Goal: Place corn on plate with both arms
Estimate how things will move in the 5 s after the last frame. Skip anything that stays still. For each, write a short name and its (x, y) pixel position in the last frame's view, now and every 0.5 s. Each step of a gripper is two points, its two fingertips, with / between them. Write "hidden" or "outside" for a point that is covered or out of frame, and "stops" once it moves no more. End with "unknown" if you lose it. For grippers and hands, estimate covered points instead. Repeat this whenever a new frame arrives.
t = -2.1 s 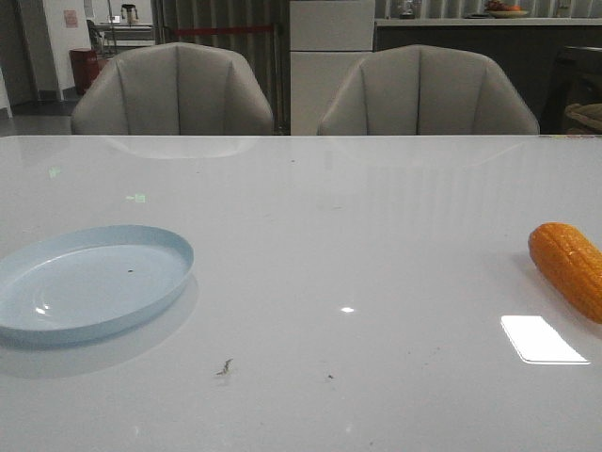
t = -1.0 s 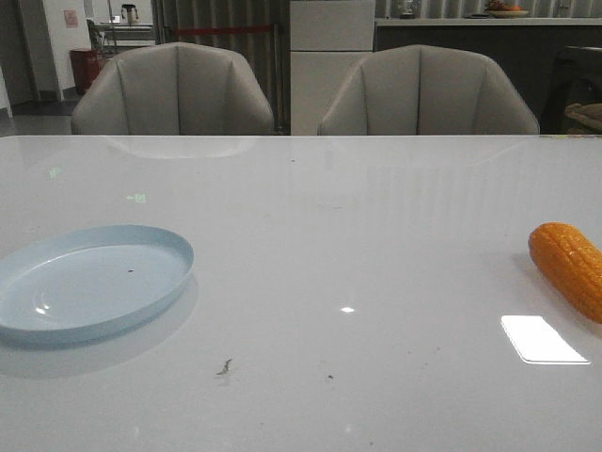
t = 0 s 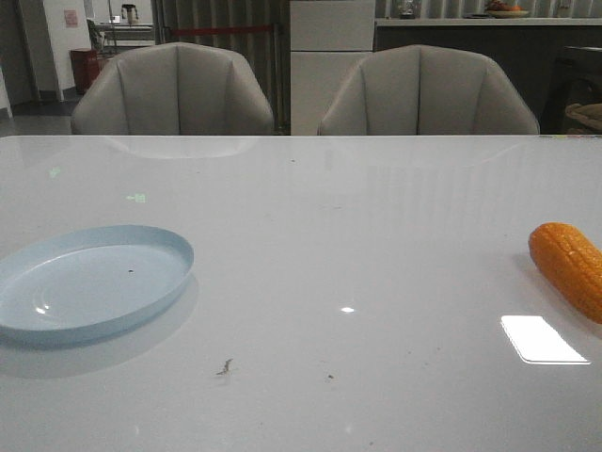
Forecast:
light blue plate: (87, 282) (87, 282) (87, 282) (87, 282) (87, 282) (84, 282) (78, 280) (126, 204) (254, 140) (319, 193) (317, 279)
robot's left gripper: outside outside outside outside outside outside outside (22, 240)/(35, 238) (178, 128)/(188, 123) (260, 231)/(271, 227) (227, 295)/(239, 294)

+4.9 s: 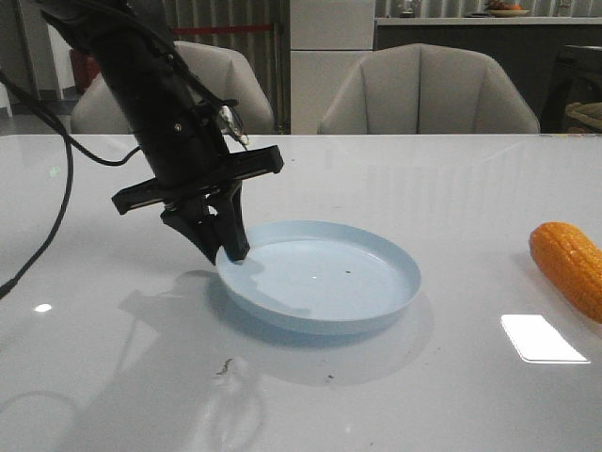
light blue plate: (319, 277) (309, 285) stops
orange corn cob: (576, 271) (576, 271) (576, 271) (576, 271) (576, 271) (576, 271) (576, 271) (576, 270) (577, 264) (574, 256) (569, 231)
robot's left gripper: (236, 280)/(248, 278) (219, 275)/(251, 274) (216, 29)/(250, 26) outside outside outside stops
robot's right gripper: outside outside outside outside outside outside outside (571, 255)/outside (554, 264)/outside (551, 268)/outside (554, 288)/outside

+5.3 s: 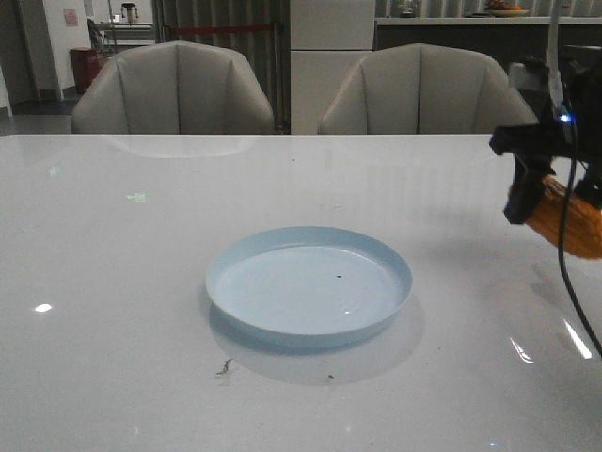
orange corn cob: (565, 217) (397, 129) (313, 189) (318, 271) stops
robot's right gripper: (535, 246)/(585, 250) (348, 129)/(391, 130) (260, 209)/(305, 205) (264, 280)/(317, 271) (262, 153)/(317, 154) outside outside outside outside outside outside

